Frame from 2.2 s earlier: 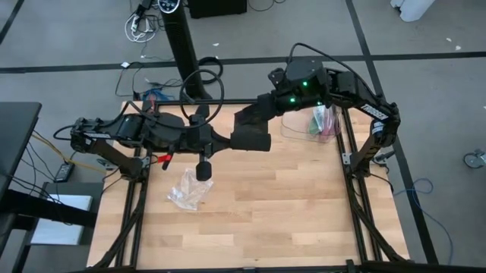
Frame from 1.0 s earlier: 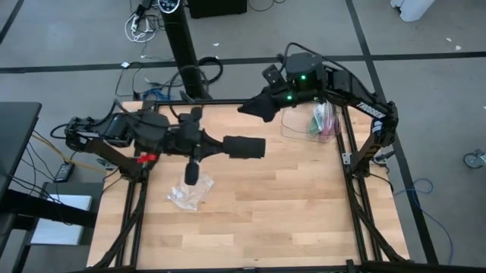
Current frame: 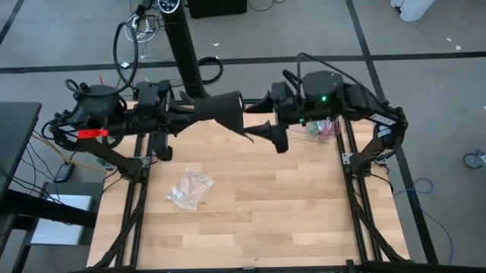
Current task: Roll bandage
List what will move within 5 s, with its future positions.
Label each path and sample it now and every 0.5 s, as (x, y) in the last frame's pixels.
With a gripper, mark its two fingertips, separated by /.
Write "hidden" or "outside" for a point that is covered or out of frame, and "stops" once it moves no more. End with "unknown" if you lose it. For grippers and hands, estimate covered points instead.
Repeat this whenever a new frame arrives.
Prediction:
black bandage roll: (222, 111) (219, 104) (215, 98) (216, 98) (218, 100) (231, 109) (235, 114) (231, 110) (225, 102) (221, 97) (227, 114)
robot's left gripper: (204, 114)/(204, 114) (199, 106)/(199, 107) (195, 103)/(195, 104) (194, 99)/(194, 99) (195, 89)/(195, 90) (214, 111)/(214, 111) (223, 124)/(223, 125) (224, 128)/(224, 129) (224, 134)/(224, 135) (203, 106)/(202, 106) (213, 126)/(213, 126)
robot's right gripper: (243, 130)/(245, 112) (242, 127)/(246, 109) (234, 130)/(237, 112) (226, 122)/(229, 114) (229, 129)/(229, 128) (228, 115)/(228, 115) (229, 105)/(230, 105) (230, 106)/(232, 101) (238, 99)/(241, 88) (259, 93)/(260, 80) (253, 99)/(253, 86)

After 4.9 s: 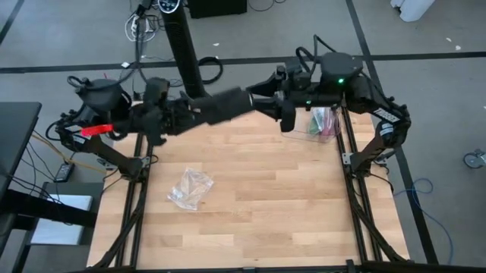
black bandage roll: (226, 105) (233, 148) (238, 149) (238, 149) (238, 149) (240, 142) (237, 141) (240, 142) (238, 138) (231, 119) (226, 110)
robot's left gripper: (210, 115)/(210, 115) (219, 148)/(219, 149) (225, 147)/(225, 147) (225, 148)/(225, 149) (225, 148)/(224, 149) (224, 149)/(224, 149) (221, 149)/(221, 150) (222, 151)/(222, 152) (220, 144)/(220, 145) (219, 132)/(219, 133) (212, 118)/(212, 118)
robot's right gripper: (246, 103)/(246, 90) (256, 110)/(257, 101) (237, 136)/(238, 125) (231, 142)/(231, 133) (232, 140)/(232, 140) (241, 120)/(241, 120) (240, 120)/(240, 119) (244, 116)/(244, 116) (239, 123)/(239, 122) (237, 122)/(238, 117) (253, 111)/(253, 102)

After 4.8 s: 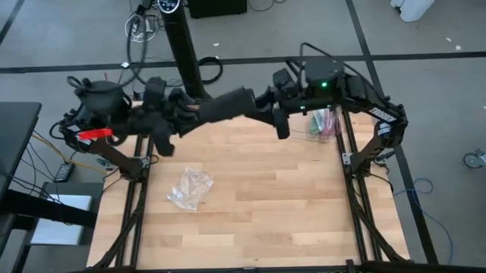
black bandage roll: (227, 105) (231, 134) (234, 147) (234, 142) (234, 138) (233, 132) (232, 125) (234, 116) (239, 108) (241, 107) (244, 110)
robot's left gripper: (214, 115)/(214, 115) (216, 134)/(216, 135) (231, 161)/(231, 161) (242, 181)/(242, 181) (224, 145)/(223, 145) (219, 137)/(219, 137) (221, 131)/(220, 131) (220, 124)/(219, 124) (231, 117)/(231, 117) (235, 118)/(235, 118) (242, 124)/(242, 124)
robot's right gripper: (244, 115)/(245, 107) (261, 125)/(261, 117) (252, 142)/(252, 137) (257, 157)/(257, 154) (250, 147)/(251, 141) (259, 117)/(262, 107) (242, 122)/(244, 114) (246, 118)/(246, 118) (248, 117)/(248, 117) (247, 117)/(247, 112) (246, 120)/(247, 114)

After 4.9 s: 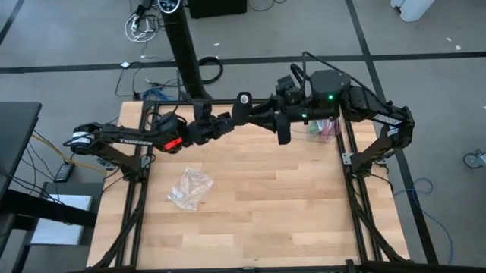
black bandage roll: (241, 108) (252, 118) (258, 136) (258, 160) (242, 185) (234, 183) (235, 179) stops
clear plastic wrapper: (191, 189) (191, 189) (191, 189) (191, 189) (190, 189) (188, 186) (188, 184) (190, 182) (191, 178) stops
robot's left gripper: (241, 122)/(240, 122) (247, 130)/(246, 130) (248, 137)/(248, 137) (248, 165)/(248, 165) (230, 188)/(231, 188) (226, 185)/(226, 185) (226, 182)/(228, 182) (229, 178)/(231, 179) (228, 171)/(230, 173) (230, 151)/(230, 154) (211, 133)/(209, 138)
robot's right gripper: (245, 118)/(246, 112) (252, 130)/(254, 124) (270, 135)/(273, 128) (277, 135)/(280, 128) (278, 135)/(281, 129) (278, 133)/(281, 126) (278, 131)/(281, 124) (273, 133)/(276, 125) (270, 136)/(273, 128) (256, 158)/(257, 154) (234, 181)/(234, 181)

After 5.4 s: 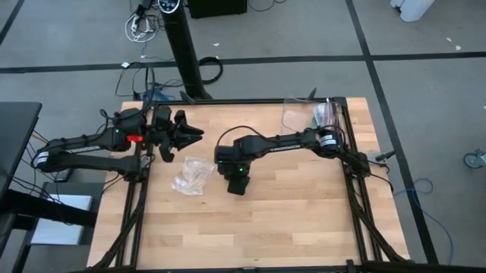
black bandage roll: (236, 177) hidden hidden (237, 183) (234, 192) (231, 200) stops
robot's left gripper: (204, 132)/(202, 137) (203, 134)/(202, 138) (204, 135)/(203, 140) (204, 141)/(203, 146) (204, 141)/(203, 146) (203, 145)/(202, 150) (202, 151)/(201, 155) (202, 152)/(200, 156) (202, 153)/(200, 158) (201, 160)/(201, 164) (214, 180)/(214, 180)
robot's right gripper: (236, 182)/(236, 182) (237, 174)/(237, 174) (234, 185)/(234, 185) (228, 175)/(229, 175) (235, 192)/(235, 192) (225, 195)/(227, 191) (235, 198)/(238, 193) (240, 200)/(241, 197) (236, 200)/(236, 200) stops

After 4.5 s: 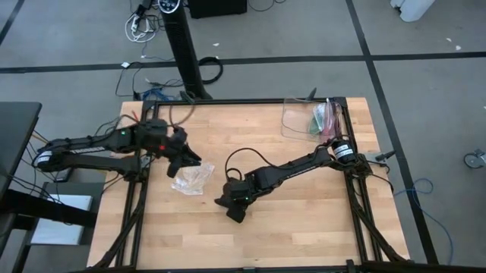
robot's left gripper: (201, 160)/(201, 164) (214, 180)/(214, 180) (222, 193)/(222, 193) (225, 198)/(225, 199) (225, 199)/(225, 199) (225, 196)/(225, 197) (225, 184)/(225, 186) (226, 197)/(226, 198) stops
robot's right gripper: (237, 203)/(237, 203) (237, 203)/(237, 203) (235, 203)/(235, 203) (234, 203)/(234, 203) (237, 202)/(237, 202) (242, 199)/(242, 199) (242, 198)/(242, 198) (241, 197)/(241, 197) (240, 197)/(240, 197) (234, 196)/(238, 192) (233, 204)/(234, 203)

